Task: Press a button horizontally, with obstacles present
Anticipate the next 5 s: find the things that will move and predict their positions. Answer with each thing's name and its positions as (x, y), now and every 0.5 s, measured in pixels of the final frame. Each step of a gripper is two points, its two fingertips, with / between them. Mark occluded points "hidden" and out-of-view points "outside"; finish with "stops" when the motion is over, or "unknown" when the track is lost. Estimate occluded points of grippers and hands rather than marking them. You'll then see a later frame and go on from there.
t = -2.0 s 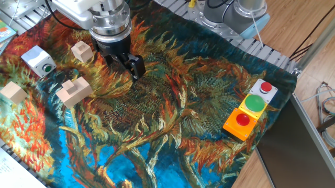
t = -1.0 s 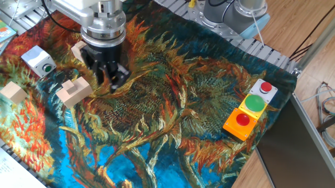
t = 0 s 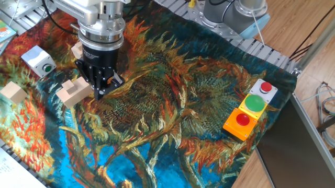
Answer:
gripper: (98, 97)/(98, 97) (99, 96)/(99, 96) (104, 90)/(104, 89) (113, 84)/(112, 84) (108, 90)/(108, 90) (109, 89)/(108, 89) (110, 89)/(110, 89) (115, 92)/(115, 92) (112, 84)/(111, 84) (107, 75)/(107, 75) (103, 75)/(102, 75)

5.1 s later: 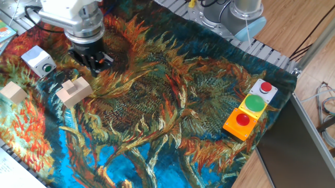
gripper: (97, 75)/(97, 75) (92, 75)/(91, 75) (91, 76)/(90, 76) (80, 69)/(79, 68) (74, 67)/(74, 67) (67, 66)/(66, 66) (59, 64)/(59, 64) (54, 67)/(54, 67) (52, 73)/(52, 73) stops

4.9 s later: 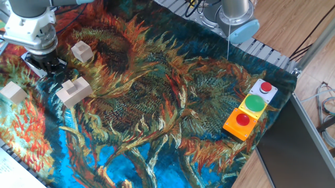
gripper: (52, 76)/(52, 76) (52, 74)/(51, 74) (52, 72)/(52, 72) (51, 71)/(51, 71) (51, 72)/(51, 72) (49, 73)/(49, 73) (49, 73)/(49, 73) (52, 73)/(51, 73) (56, 74)/(56, 74) (57, 78)/(57, 78) (63, 76)/(62, 76)

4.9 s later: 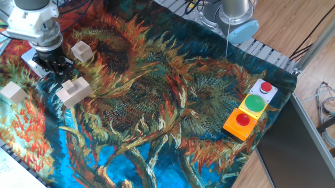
gripper: (60, 77)/(60, 77) (67, 69)/(67, 69) (68, 69)/(68, 69) (82, 67)/(82, 67) (86, 62)/(85, 61) (90, 64)/(89, 64) (101, 68)/(101, 68) (103, 68)/(103, 68) (118, 80)/(117, 80) (123, 83)/(123, 83) (128, 85)/(127, 85)

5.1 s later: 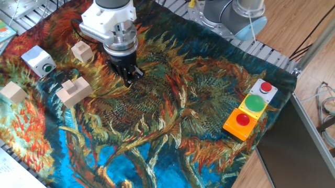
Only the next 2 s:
gripper: (128, 85)/(128, 85) (128, 84)/(128, 83) (128, 82)/(127, 82) (136, 86)/(136, 86) (143, 87)/(143, 87)

